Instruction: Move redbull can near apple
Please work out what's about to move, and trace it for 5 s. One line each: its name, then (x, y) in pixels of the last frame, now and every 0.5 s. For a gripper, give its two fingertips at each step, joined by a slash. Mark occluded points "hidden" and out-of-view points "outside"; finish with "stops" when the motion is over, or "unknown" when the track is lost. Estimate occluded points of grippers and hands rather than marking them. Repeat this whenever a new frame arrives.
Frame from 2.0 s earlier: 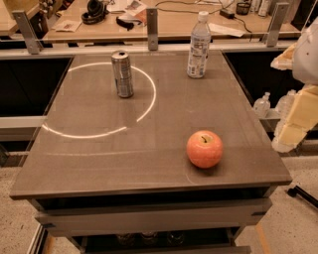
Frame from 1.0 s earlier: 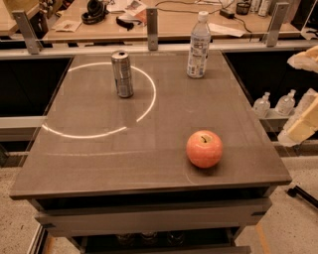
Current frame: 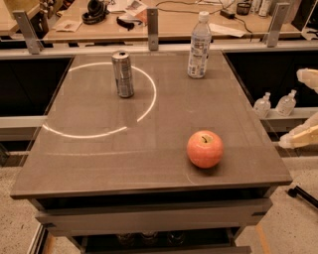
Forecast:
robot gripper: (281, 143)/(298, 74) (266, 135)/(288, 71) (251, 127)/(278, 69) (233, 120)/(264, 67) (212, 112)/(244, 64) (191, 105)/(223, 61) (183, 103)/(216, 60) (172, 99)/(203, 59) (154, 97)/(183, 60) (136, 95)/(165, 59) (121, 93)/(149, 58)

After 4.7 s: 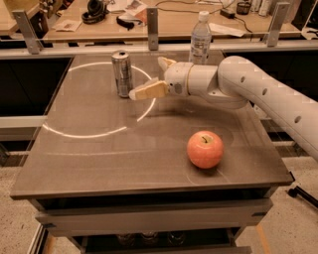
silver Red Bull can: (123, 74) (123, 74) (122, 73) (124, 71) (131, 69) (147, 64) (163, 68) (181, 77) (202, 83) (219, 87) (222, 96)
robot gripper: (130, 95)/(159, 59) (116, 92)/(144, 57) (109, 85)/(127, 60) (107, 77)/(115, 62) (115, 72)/(122, 60) (131, 68)/(136, 56) (147, 72)/(152, 60) (163, 80)/(170, 68) (184, 86)/(190, 75) (201, 91)/(207, 79) (203, 100)/(209, 88)

